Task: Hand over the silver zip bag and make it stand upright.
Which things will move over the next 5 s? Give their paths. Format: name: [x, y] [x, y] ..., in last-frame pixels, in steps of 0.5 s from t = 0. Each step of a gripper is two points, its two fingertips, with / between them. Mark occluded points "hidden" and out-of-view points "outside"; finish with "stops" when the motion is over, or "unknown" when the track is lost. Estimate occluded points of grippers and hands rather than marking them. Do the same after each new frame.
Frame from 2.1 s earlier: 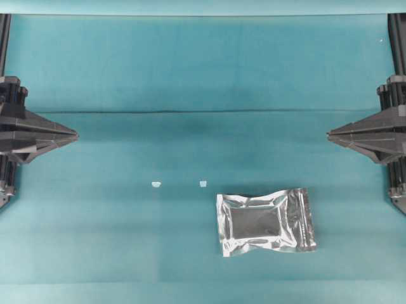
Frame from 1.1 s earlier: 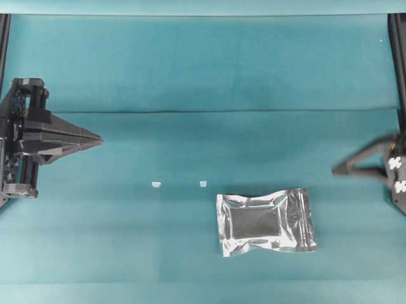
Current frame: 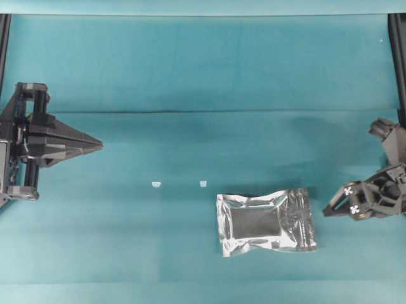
silver zip bag: [266, 222] [266, 222] [266, 222] [266, 222] [266, 222] [266, 222] [267, 222] [267, 223] [264, 226] [267, 213] [269, 201]
robot's right gripper: [323, 213]/[343, 213] [309, 218]/[329, 217] [306, 218]/[325, 218] [302, 218]/[321, 218] [294, 220]/[314, 220] [289, 218]/[309, 218] [301, 216]/[304, 216] [300, 216]/[302, 216] [296, 217]/[297, 215] [309, 195]/[310, 191] [291, 186]/[292, 182]

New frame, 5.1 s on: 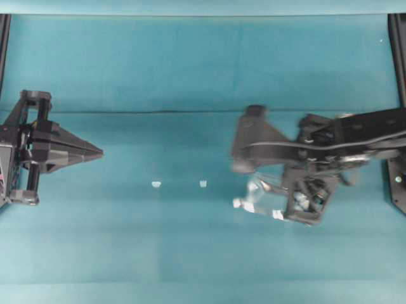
silver zip bag: [270, 198] [228, 176] [212, 171] [209, 171] [208, 170] [207, 170] stops
robot's left gripper: [105, 153]/[105, 153] [104, 155]/[104, 155] [104, 155]/[104, 155] [104, 155]/[104, 155] [105, 153]/[105, 153] [124, 142]/[120, 184] [150, 146]/[150, 184] [180, 152]/[183, 187] [203, 154]/[208, 188] [213, 149]/[218, 181] [214, 151]/[218, 179]
robot's right gripper: [285, 183]/[285, 178] [244, 168]/[244, 163] [223, 165]/[223, 160] [215, 163]/[215, 159] [214, 161]/[214, 157] [213, 161]/[212, 157] [212, 159]/[211, 155] stops

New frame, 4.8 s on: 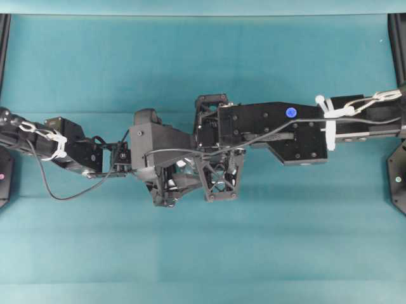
robot's left gripper: [213, 149]/[218, 181] [215, 163]/[216, 174] [214, 165]/[215, 176] [214, 166]/[216, 177] stops
robot's right gripper: [208, 158]/[208, 154] [209, 158]/[209, 154] [210, 159]/[209, 155] [210, 166]/[209, 153] [205, 181]/[205, 135] [227, 164]/[234, 117] [249, 167]/[254, 119] [254, 169]/[258, 120] stops

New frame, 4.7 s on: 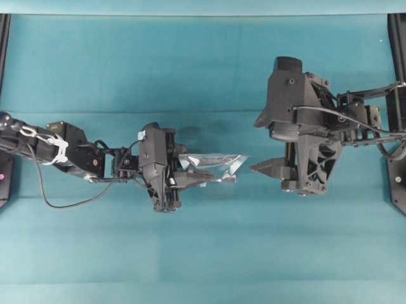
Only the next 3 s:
robot's right gripper: [254, 170]/[258, 120] [254, 171]/[258, 121] [255, 174]/[258, 124] [255, 174]/[258, 124] [255, 176]/[258, 126] stops

